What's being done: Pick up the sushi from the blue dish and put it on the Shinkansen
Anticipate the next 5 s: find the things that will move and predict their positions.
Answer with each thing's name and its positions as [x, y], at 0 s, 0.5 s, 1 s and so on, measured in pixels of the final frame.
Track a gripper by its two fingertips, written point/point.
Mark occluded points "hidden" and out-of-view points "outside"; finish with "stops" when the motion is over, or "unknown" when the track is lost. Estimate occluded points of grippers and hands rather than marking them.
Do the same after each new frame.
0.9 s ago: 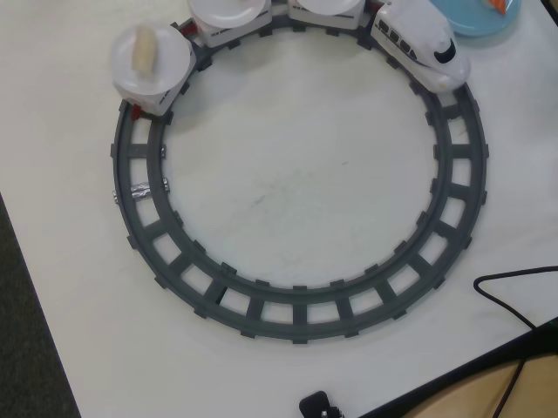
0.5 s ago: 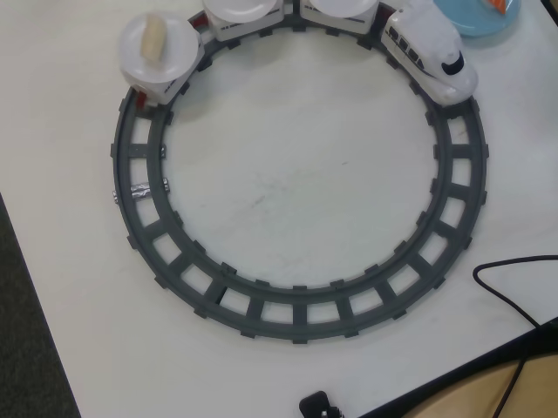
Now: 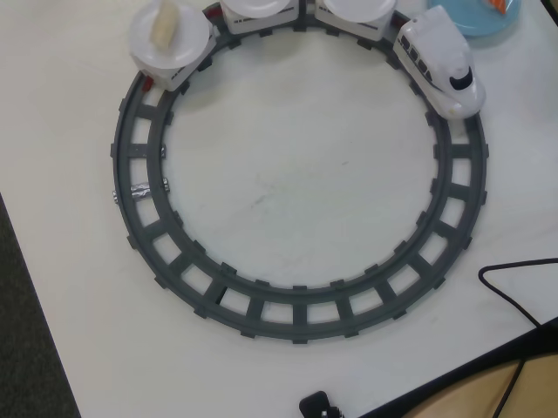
orange salmon sushi: [495, 2] [495, 2] [495, 2] [495, 2] hidden hidden [504, 73] [487, 84] [478, 87] [486, 92] [495, 115]
white toy Shinkansen locomotive: [440, 64] [449, 78] [456, 95] [461, 111] [466, 129] [467, 146] [469, 163] [467, 180] [462, 196] [456, 213] [448, 228]
train car with white plate: [357, 5] [372, 11] [389, 18] [404, 26] [418, 36] [430, 47] [441, 58] [451, 71] [459, 86] [466, 102] [471, 118]
train car with white plate: [259, 0] [276, 0] [293, 0] [310, 0] [328, 0] [344, 3] [360, 6] [376, 11] [391, 19] [406, 28] [419, 36]
train car with white plate: [172, 43] [184, 32] [199, 24] [214, 15] [230, 8] [246, 4] [262, 1] [278, 0] [295, 0] [312, 0] [328, 0]
red and white octopus sushi: hidden hidden hidden hidden hidden hidden [388, 0] [397, 1] [413, 3] [428, 12] [440, 23]
pale cream sushi: [165, 24] [178, 13] [192, 5] [207, 1] [223, 0] hidden hidden hidden hidden hidden hidden
white robot gripper: outside outside outside outside outside outside [485, 87]/[503, 66] [470, 99]/[488, 77] [462, 101]/[480, 78] [468, 105]/[488, 79] [463, 124]/[488, 85]

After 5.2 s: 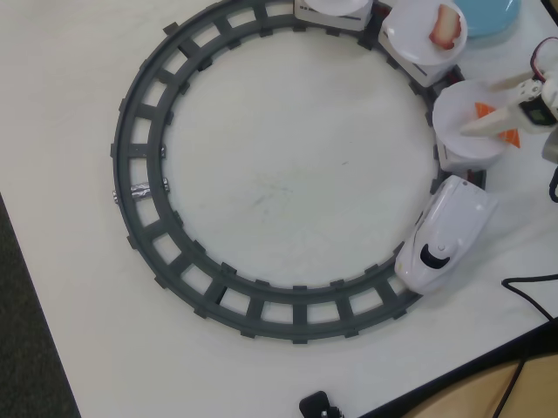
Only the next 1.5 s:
orange salmon sushi: [498, 124] [499, 145] [498, 165] [494, 184]
white toy Shinkansen locomotive: [445, 234] [434, 249] [421, 263] [407, 275]
train car with white plate: [473, 125] [476, 142] [476, 159] [473, 177]
train car with white plate: [424, 39] [436, 50] [446, 64] [454, 77]
train car with white plate: [335, 0] [351, 3] [368, 8] [383, 14]
red and white octopus sushi: [446, 27] [457, 42] [467, 58] [475, 74]

